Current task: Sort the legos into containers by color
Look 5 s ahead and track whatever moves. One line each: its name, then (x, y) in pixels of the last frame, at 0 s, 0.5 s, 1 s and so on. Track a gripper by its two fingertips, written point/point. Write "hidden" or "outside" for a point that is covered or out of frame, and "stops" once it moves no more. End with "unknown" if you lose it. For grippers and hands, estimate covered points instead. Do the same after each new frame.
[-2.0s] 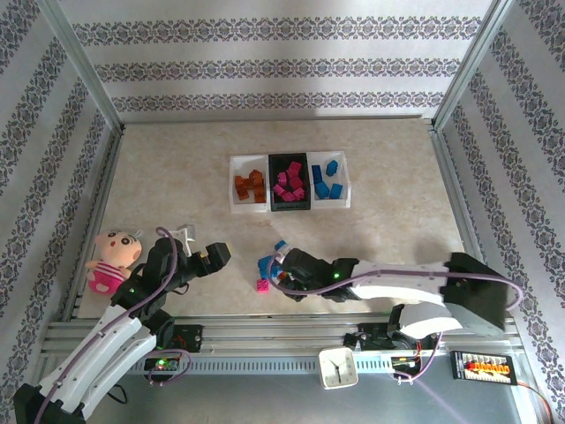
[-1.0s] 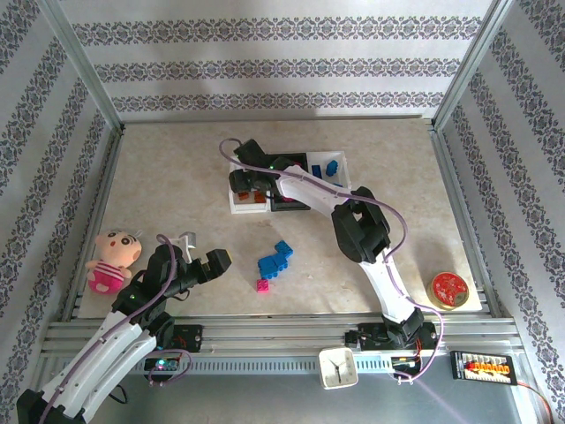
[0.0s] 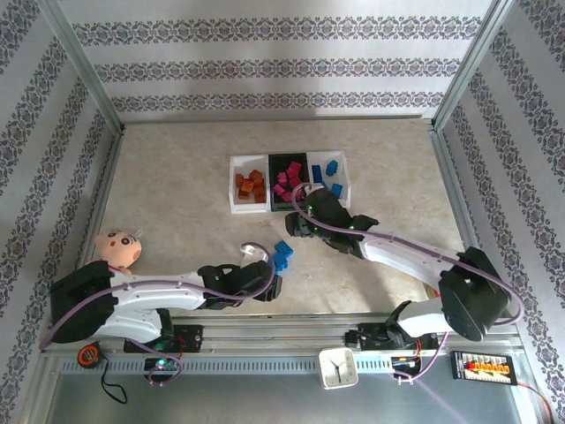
blue lego brick: (279, 261) (279, 261) (279, 261) (279, 261) (279, 261) (279, 261) (279, 261) hidden hidden (312, 217) hidden
robot's left gripper: (253, 275)/(276, 282) (253, 280)/(266, 284) (244, 272)/(253, 273) (276, 195)/(285, 195) (286, 176)/(304, 177) (260, 178)/(289, 178) (224, 226)/(250, 226) (217, 236)/(245, 234) (216, 238)/(243, 236) (214, 242)/(242, 240) (214, 250)/(241, 247)
robot's right gripper: (290, 220)/(310, 216) (302, 218)/(323, 216) (308, 221)/(329, 220) (318, 237)/(338, 236) (317, 242)/(337, 241) (285, 263)/(303, 256) (278, 268)/(293, 262) (276, 263)/(291, 257) (279, 260)/(286, 257) (313, 223)/(320, 222) (319, 177)/(326, 178)

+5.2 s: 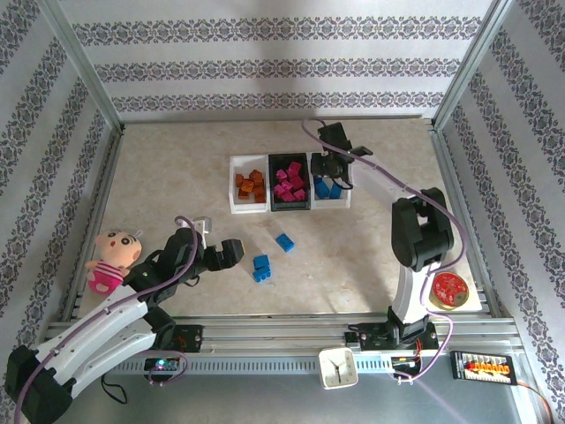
blue lego brick: (284, 242) (284, 242) (284, 242) hidden hidden hidden hidden (332, 177) stops
robot's left gripper: (214, 250)/(241, 246) (214, 250)/(240, 247) (213, 256)/(239, 253) (213, 257)/(239, 253) (213, 258)/(239, 255) (213, 259)/(239, 255) (214, 259)/(241, 256) (241, 262)/(268, 266) (254, 263)/(273, 267) (254, 261)/(273, 266) (262, 256)/(273, 258)
robot's right gripper: (318, 167)/(325, 167) (308, 171)/(329, 171) (278, 239)/(297, 231) (282, 241)/(289, 238) (309, 198)/(316, 197) (326, 176)/(338, 176) (311, 174)/(333, 173) (298, 226)/(320, 220) (311, 234)/(333, 229) (313, 238)/(335, 232) (314, 239)/(337, 234)

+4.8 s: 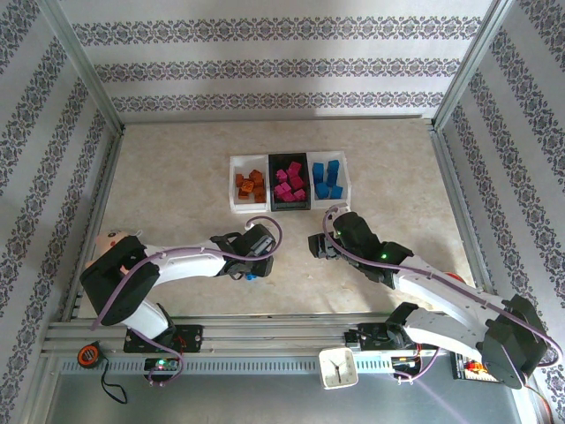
robot's left gripper: (254, 261)/(267, 265) (276, 242)/(285, 245) (285, 238)/(295, 241) (290, 225)/(312, 233) (296, 231)/(304, 234) (319, 173)/(327, 175) (325, 170)/(345, 172) (281, 174)/(310, 175) (203, 232)/(232, 229) (184, 251)/(212, 244) (188, 254)/(216, 248)
robot's right gripper: (313, 238)/(336, 233) (319, 237)/(342, 233) (330, 240)/(353, 237) (330, 240)/(353, 237) (336, 239)/(360, 237) (338, 239)/(362, 238) (338, 243)/(361, 241) (320, 252)/(343, 247) (273, 269)/(294, 259) (240, 277)/(261, 263) (256, 269)/(267, 263)

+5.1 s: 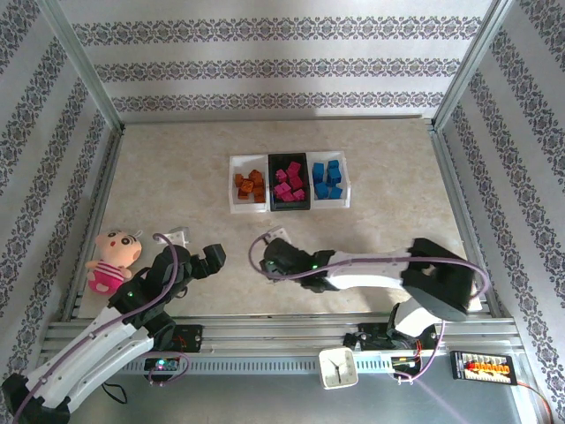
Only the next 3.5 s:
robot's left gripper: (192, 255)/(220, 249) (208, 255)/(234, 249) (207, 252)/(233, 246) (200, 240)/(228, 233) (182, 207)/(215, 203) (159, 206)/(190, 203) (162, 201)/(192, 199) (163, 199)/(194, 198)
robot's right gripper: (266, 262)/(277, 257) (314, 195)/(326, 194) (318, 182)/(332, 183) (315, 174)/(345, 176) (338, 197)/(370, 199) (347, 194)/(380, 199) (361, 192)/(395, 199) (378, 192)/(411, 197)

